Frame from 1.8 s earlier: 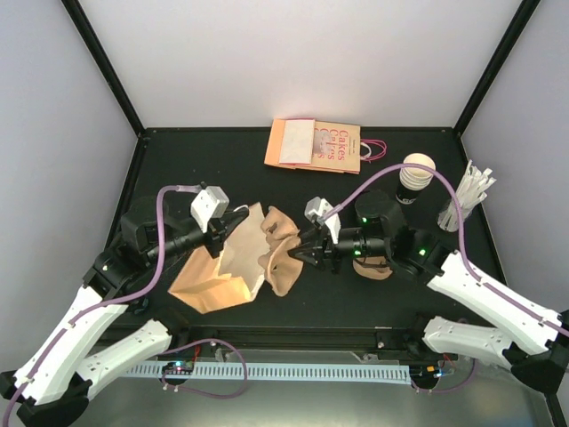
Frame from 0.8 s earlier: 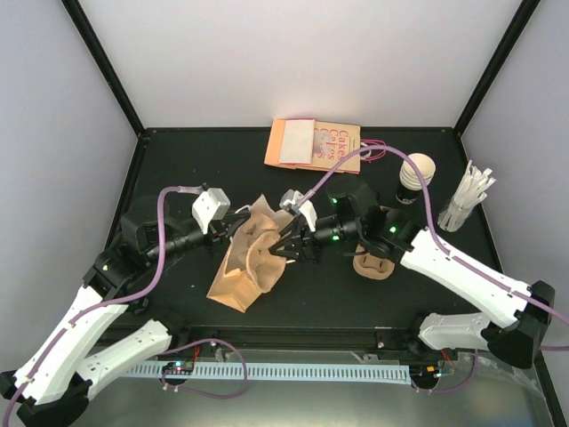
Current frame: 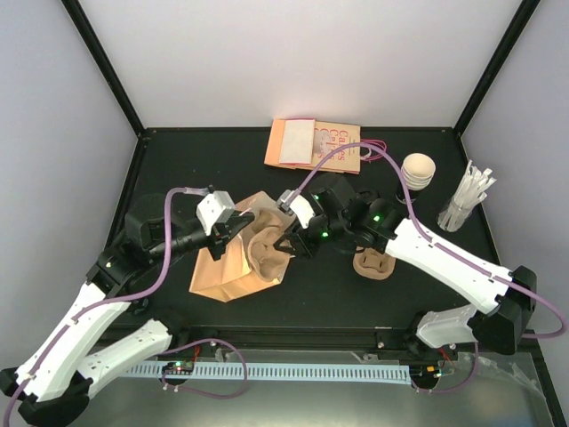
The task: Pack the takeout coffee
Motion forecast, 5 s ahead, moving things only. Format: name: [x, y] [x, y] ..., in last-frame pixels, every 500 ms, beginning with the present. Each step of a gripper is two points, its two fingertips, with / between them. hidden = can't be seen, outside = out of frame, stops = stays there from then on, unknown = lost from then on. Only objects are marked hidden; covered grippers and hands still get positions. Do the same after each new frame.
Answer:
brown paper bag with white handles: [242, 250] [246, 242] [250, 246] [253, 243] [254, 249] [266, 250] [275, 249] [281, 252] [293, 252] [287, 250] [279, 243]
brown pulp cup carrier: [268, 245] [273, 244] [275, 242] [271, 242] [266, 252] [274, 253] [281, 253] [287, 258] [294, 260] [287, 263] [279, 258]
robot's left gripper: [253, 216]/[253, 216] [257, 222]/[257, 222] [253, 225]/[253, 225] [258, 224]/[258, 224] [263, 210]/[263, 210] [270, 197]/[270, 197] [282, 195]/[282, 195] [287, 193]/[287, 193] [288, 188]/[288, 188] [258, 182]/[265, 189] [229, 187]/[248, 202]
robot's right gripper: [276, 246]/[282, 238] [282, 243]/[288, 234] [283, 240]/[290, 232] [281, 236]/[289, 228] [275, 248]/[283, 239] [283, 252]/[291, 244] [284, 253]/[292, 244] [288, 256]/[296, 247] [304, 261]/[313, 253] [294, 265]/[302, 256] [284, 265]/[292, 256]

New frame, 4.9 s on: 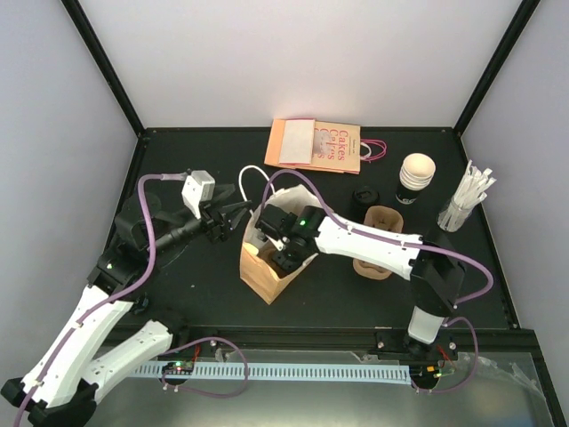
robot's left gripper: [234, 187]/[251, 202] [214, 185]/[235, 195] [230, 199]/[244, 207] [241, 202]/[248, 206] [244, 198]/[244, 198] stops
robot's right gripper: [286, 264]/[293, 255] [282, 266]/[289, 257] [280, 269]/[287, 260] [279, 269]/[286, 261] [282, 274]/[289, 266] [282, 277]/[289, 268] [282, 279]/[289, 271] [278, 284]/[293, 266] [277, 286]/[298, 262] [281, 283]/[303, 259] [280, 275]/[302, 250]

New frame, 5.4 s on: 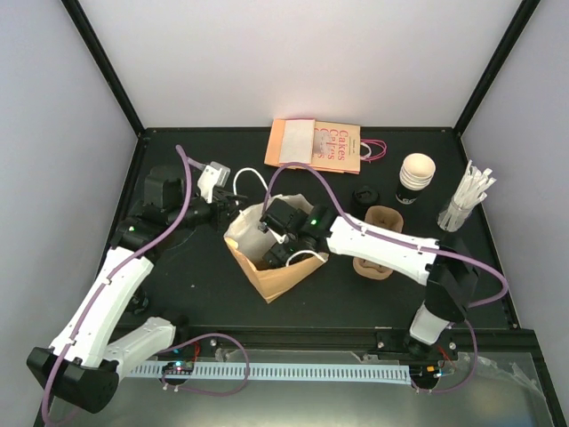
brown paper bag with white handles: [275, 247] [286, 241] [273, 239] [261, 239] [259, 244] [258, 251] [261, 262] [263, 270] [260, 257] [257, 243] [254, 229]
brown pulp cup carrier: [276, 261] hidden hidden [260, 248] [259, 249] [258, 251] [259, 258] [260, 265] [258, 261] [255, 256] [253, 253]
robot's left gripper: [245, 200]/[245, 200] [245, 198]/[245, 198] [245, 195]/[245, 195] [244, 192]/[244, 192] [243, 187]/[243, 188] [238, 207]/[238, 207] [241, 226]/[241, 226] [246, 251]/[246, 251] [255, 272]/[255, 272] [256, 243]/[256, 243] [242, 183]/[242, 183]
robot's right gripper: [274, 263]/[298, 237] [266, 231]/[295, 204] [256, 229]/[283, 203] [282, 218]/[311, 192] [297, 238]/[330, 220] [305, 250]/[336, 232] [315, 267]/[347, 254] [307, 284]/[336, 273] [304, 284]/[332, 276] [307, 271]/[337, 262] [322, 237]/[354, 230]

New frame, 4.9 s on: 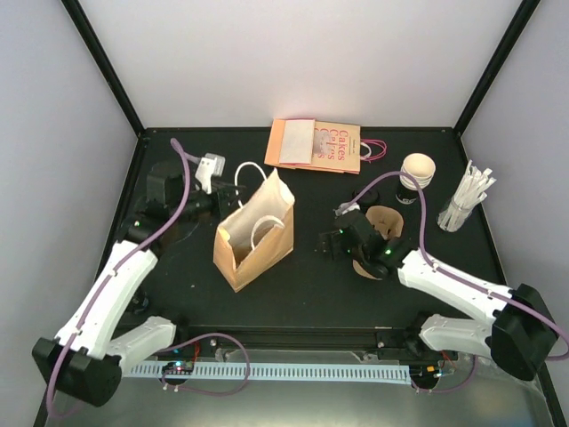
brown paper bag with white handles: [255, 231] [244, 215] [237, 204] [234, 201] stops
robot's left gripper: [244, 190]/[244, 190] [223, 157]/[223, 157] [195, 150]/[195, 150] [183, 150]/[199, 148] [170, 160]/[198, 156] [167, 189]/[195, 188] [208, 199]/[229, 204] [249, 191]/[270, 204] [236, 182]/[261, 203] [193, 192]/[227, 207] [148, 218]/[188, 218]
robot's right gripper: [320, 239]/[352, 232] [328, 235]/[360, 228] [329, 232]/[361, 224] [330, 230]/[363, 222] [331, 230]/[364, 222] [330, 217]/[365, 211] [331, 208]/[366, 204] [335, 207]/[371, 204] [336, 207]/[372, 203] [336, 208]/[372, 205] [332, 206]/[368, 202]

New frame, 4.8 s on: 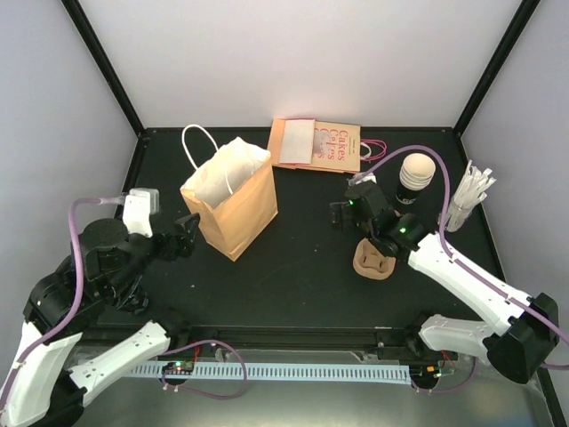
black lidded coffee cup: [132, 295] [132, 295] [132, 295] [132, 295] [132, 295] [132, 295] [132, 295] [132, 295] [135, 289] [140, 272] [145, 256]
robot's left gripper: [161, 209]/[199, 215] [123, 228]/[164, 221] [124, 214]/[168, 208] [109, 198]/[147, 180] [121, 239]/[151, 213] [125, 278]/[144, 254] [125, 288]/[138, 266] [133, 290]/[141, 275] [138, 283]/[141, 277] [137, 262]/[138, 260] [148, 240]/[148, 239]
robot's right gripper: [334, 208]/[369, 203] [327, 205]/[363, 200] [322, 206]/[357, 199] [319, 206]/[353, 199] stops

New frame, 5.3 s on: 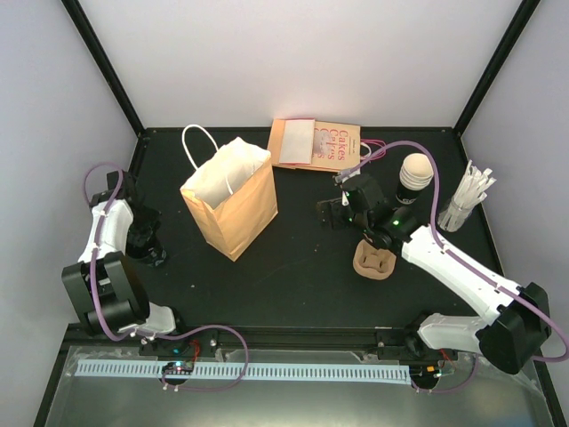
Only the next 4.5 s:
black lidded coffee cup: [149, 250] [150, 249] [151, 246] [151, 246] [151, 246] [151, 246] [150, 246] [149, 244] [149, 239] [149, 235]
robot's left gripper: [151, 238]/[153, 234] [143, 251]/[154, 235] [135, 239]/[145, 223] [140, 230]/[150, 217] [150, 232]/[154, 226] [151, 231]/[156, 225] [151, 229]/[153, 227] [146, 226]/[147, 225] [141, 225]/[142, 225] [128, 205]/[129, 204]

